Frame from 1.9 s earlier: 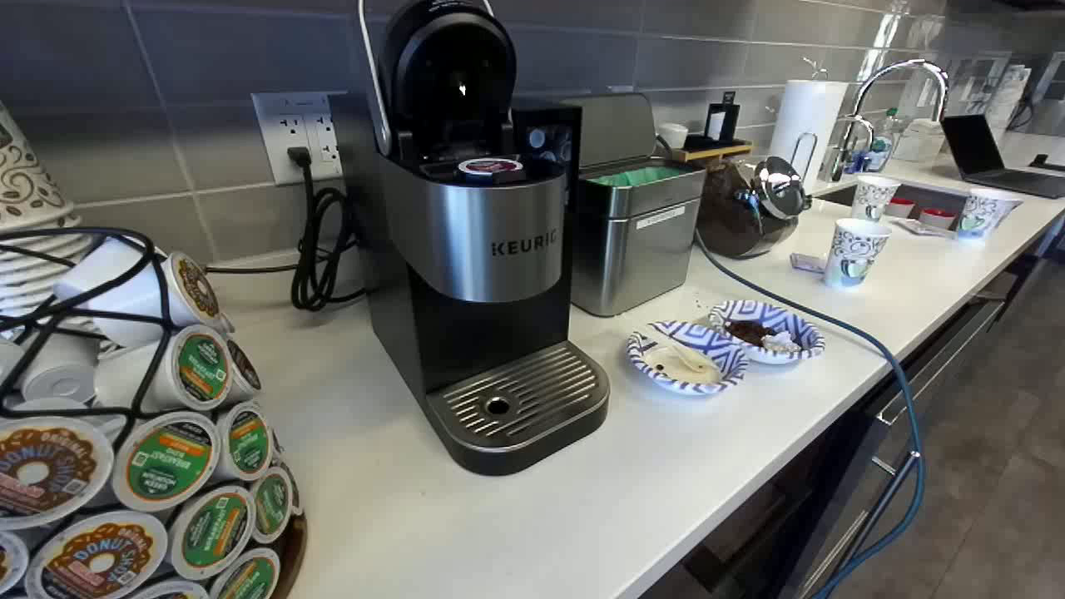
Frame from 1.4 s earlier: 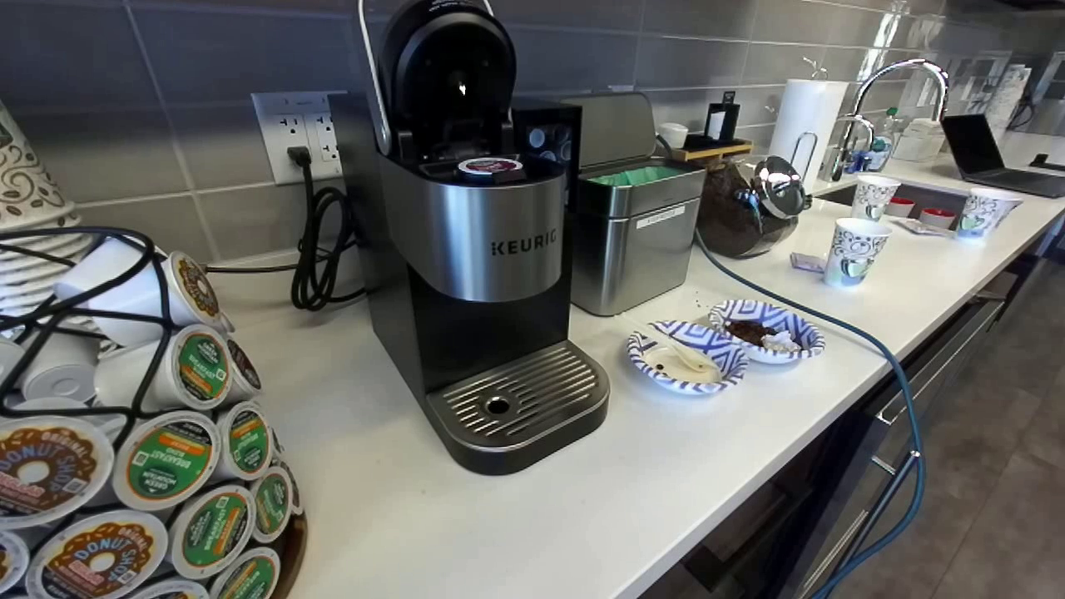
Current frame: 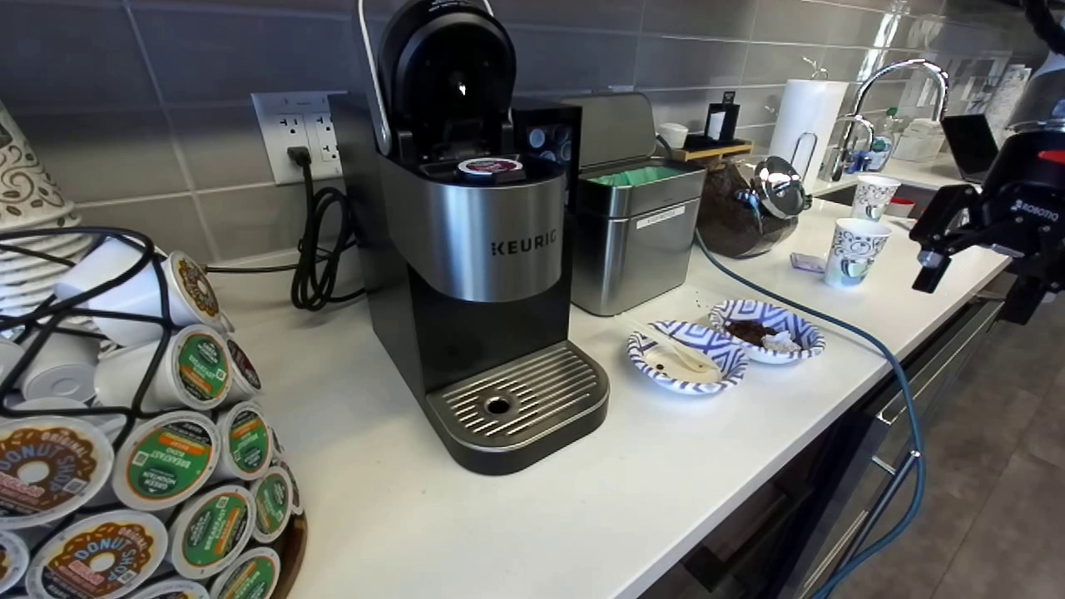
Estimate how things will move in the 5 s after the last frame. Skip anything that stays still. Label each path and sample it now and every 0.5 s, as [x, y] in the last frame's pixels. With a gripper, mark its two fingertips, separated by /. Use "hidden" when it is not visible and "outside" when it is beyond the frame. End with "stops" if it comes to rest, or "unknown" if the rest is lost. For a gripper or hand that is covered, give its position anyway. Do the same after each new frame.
blue patterned paper bowl with dark food scraps: [767, 331] [767, 331] [767, 331] [767, 331] [767, 331] [767, 331] [766, 331] [764, 323] [779, 310] [828, 266] [889, 190]
gripper: [1008, 323]/[926, 296] [905, 330]/[847, 281] [879, 355]/[827, 305] [841, 320]/[805, 265] [824, 332]/[795, 282] [823, 341]/[797, 296] [805, 342]/[791, 319] [799, 335]/[797, 331] [814, 324]/[813, 322] [865, 280]/[864, 279] [926, 202]/[925, 200]

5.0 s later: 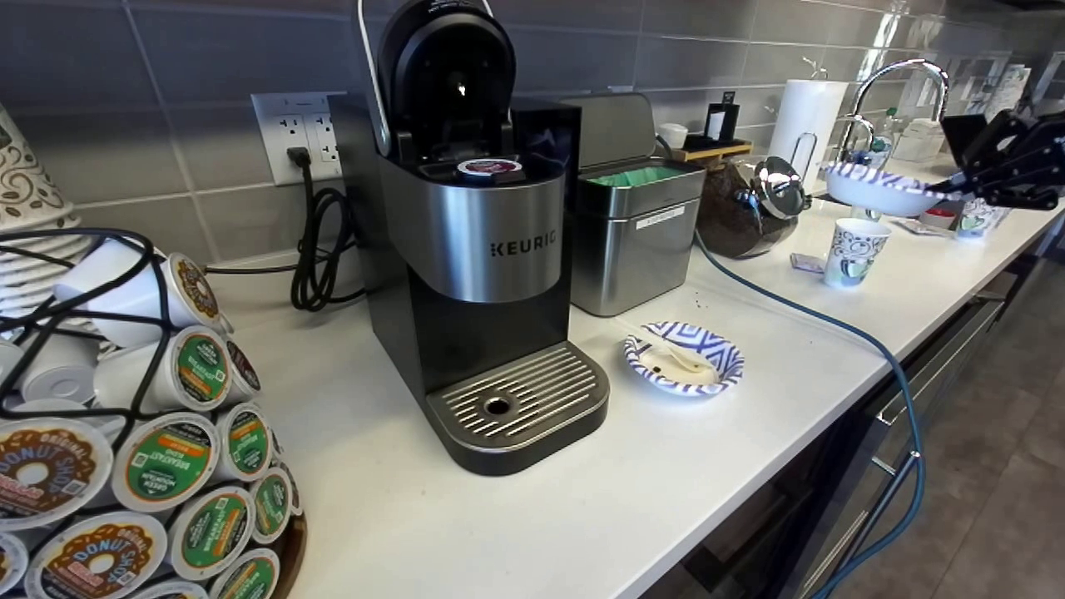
blue patterned paper bowl with dark food scraps: [889, 190] [974, 121] [985, 101] hidden hidden hidden hidden hidden hidden hidden hidden
gripper: [926, 202]/[925, 200] [1022, 132]/[1021, 130] [1023, 114]/[1022, 112] outside outside outside outside outside outside outside outside

